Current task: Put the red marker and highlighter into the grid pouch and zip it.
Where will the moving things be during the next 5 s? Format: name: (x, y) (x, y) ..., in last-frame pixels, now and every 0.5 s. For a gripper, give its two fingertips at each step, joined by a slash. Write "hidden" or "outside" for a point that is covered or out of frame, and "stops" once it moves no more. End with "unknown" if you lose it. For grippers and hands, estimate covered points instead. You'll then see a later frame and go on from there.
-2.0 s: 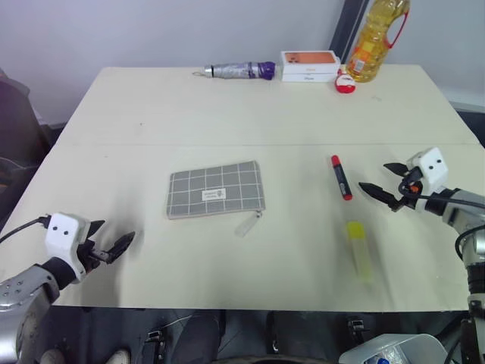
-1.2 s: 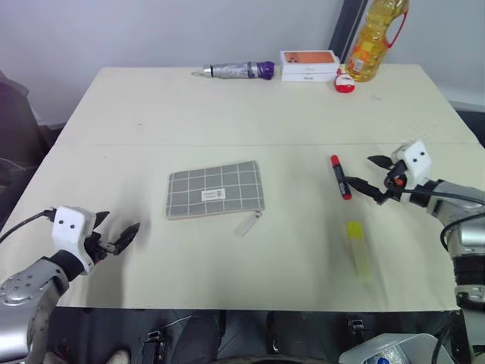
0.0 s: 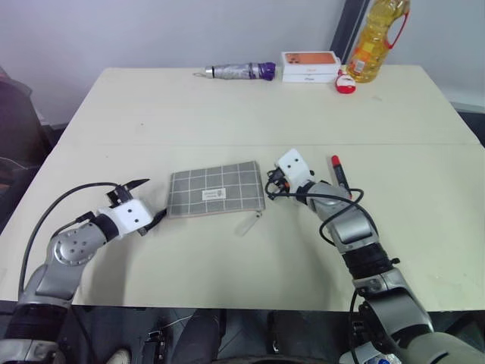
gray grid zipper pouch: (216, 190) (214, 191) (214, 186) (215, 180) (224, 166) (230, 165) (237, 167) (246, 165) (249, 159) stops
red and black marker: (342, 177) (342, 177) hidden hidden hidden (335, 175) (335, 175) (335, 175) hidden (339, 177) (335, 165)
left gripper: (150, 179)/(168, 209) (165, 180)/(168, 217) (178, 188)/(178, 212) (189, 195)/(188, 205) (200, 189)/(202, 192) (206, 187)/(209, 189) (212, 188)/(215, 190) (222, 184)/(224, 187) (224, 178)/(226, 181) (226, 182)/(228, 185) (226, 183)/(228, 186)
right gripper: (266, 189)/(268, 174) (254, 187)/(255, 174) (261, 171)/(264, 161) (273, 152)/(276, 147) (268, 166)/(287, 151) (263, 160)/(277, 152) (237, 181)/(242, 176) (214, 193)/(217, 189) (258, 190)/(275, 158) (328, 184)/(342, 171) (337, 174)/(344, 168)

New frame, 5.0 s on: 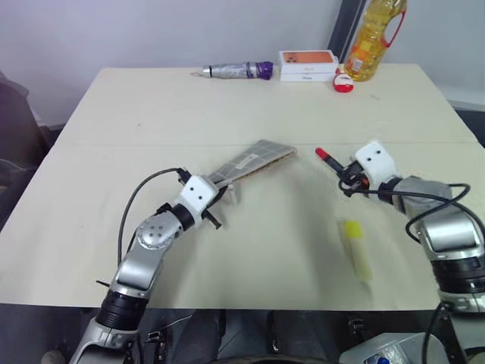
gray grid zipper pouch: (250, 163) (252, 162) (254, 170) (260, 171) (263, 167) (274, 166) (277, 167) (278, 166) (278, 173) (277, 184) (279, 156)
red and black marker: (335, 165) (311, 169) (304, 179) (281, 176) (270, 165) (281, 168) (284, 168) hidden hidden hidden hidden
yellow highlighter: (359, 251) (359, 251) (359, 251) (359, 251) (359, 251) (359, 251) (363, 207) (334, 187) (319, 193) (302, 198) (287, 156)
left gripper: (226, 183)/(228, 186) (227, 181)/(230, 184) (232, 188)/(233, 193) (241, 193)/(241, 198) (236, 184)/(239, 188) (250, 184)/(252, 189) (251, 184)/(253, 189) (251, 182)/(253, 186) (253, 188)/(254, 193) (261, 200)/(261, 206) (257, 174)/(259, 179)
right gripper: (337, 174)/(344, 168) (316, 177)/(322, 168) (308, 184)/(312, 176) (293, 194)/(300, 163) (321, 204)/(338, 176) (349, 263)/(374, 246) (360, 217)/(374, 206) (332, 197)/(344, 186) (319, 202)/(328, 191) (299, 210)/(311, 187) (288, 198)/(303, 167)

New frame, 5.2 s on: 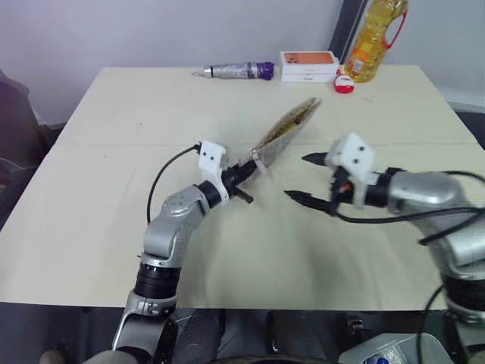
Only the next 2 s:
gray grid zipper pouch: (280, 141) (280, 141) (277, 146) (271, 166) (265, 184)
left gripper: (255, 160)/(257, 164) (257, 158)/(260, 163) (253, 164)/(255, 167) (234, 177)/(242, 185) (215, 189)/(233, 203)
right gripper: (284, 191)/(301, 158) (265, 173)/(278, 158) (294, 146)/(299, 142) (334, 145)/(343, 133) (325, 188)/(343, 165)

